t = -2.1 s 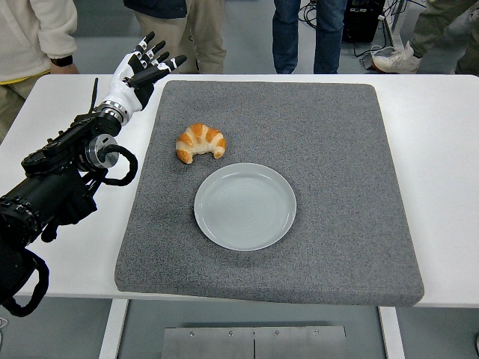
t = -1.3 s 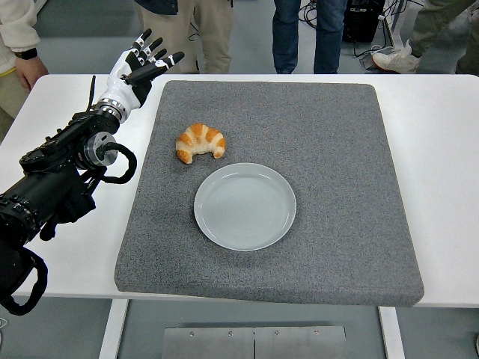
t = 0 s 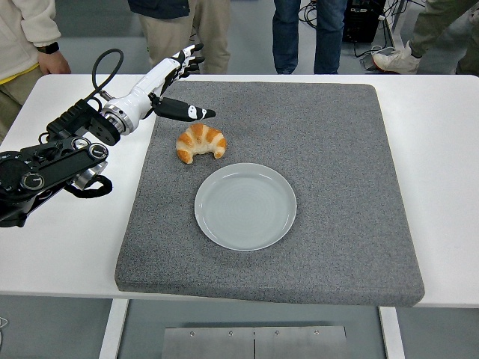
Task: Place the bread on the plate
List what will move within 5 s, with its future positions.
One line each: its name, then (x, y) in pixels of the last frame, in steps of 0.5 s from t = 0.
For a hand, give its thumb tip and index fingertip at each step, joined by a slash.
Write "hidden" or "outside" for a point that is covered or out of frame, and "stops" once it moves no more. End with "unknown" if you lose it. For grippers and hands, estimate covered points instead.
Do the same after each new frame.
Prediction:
croissant: (201, 142) (201, 142) (201, 142) (201, 142) (201, 142) (201, 142) (203, 142) (205, 141) (208, 135) (204, 110) (190, 61)
black and white robot hand: (216, 114)/(203, 46) (214, 148)/(214, 79) (213, 157)/(218, 94) (211, 158)/(219, 97) (201, 155)/(209, 94) (204, 158)/(211, 98) (212, 157)/(219, 106) (215, 154)/(223, 121) (219, 147)/(226, 122) (215, 122)/(224, 96) (202, 76)/(213, 48)

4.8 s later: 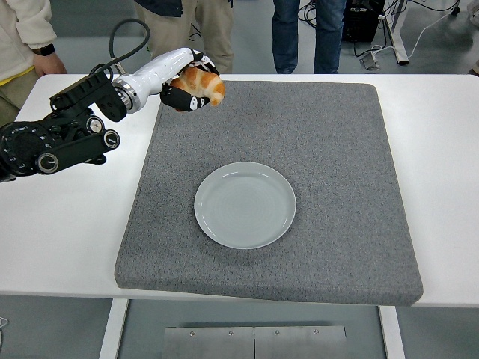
croissant: (198, 87) (182, 32) (223, 49) (251, 96) (247, 145) (251, 176) (251, 197) (246, 203) (246, 201) (246, 195) (245, 195)
black and white robot hand: (209, 100)/(219, 74) (195, 48)/(207, 18) (235, 69)/(254, 39) (257, 117)/(284, 91) (252, 161)/(279, 140) (255, 189)/(282, 172) (255, 209)/(280, 193) (250, 215)/(274, 199) (250, 214)/(278, 191) (250, 206)/(289, 161) (251, 179)/(285, 111)

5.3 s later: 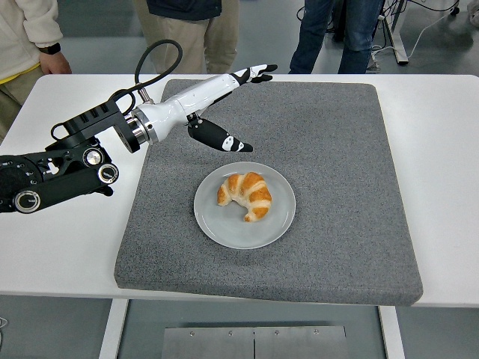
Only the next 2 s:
black and white robot hand: (252, 149)/(277, 67) (240, 60)/(224, 2) (191, 19)/(166, 3) (165, 34)/(141, 16) (162, 44)/(139, 30)

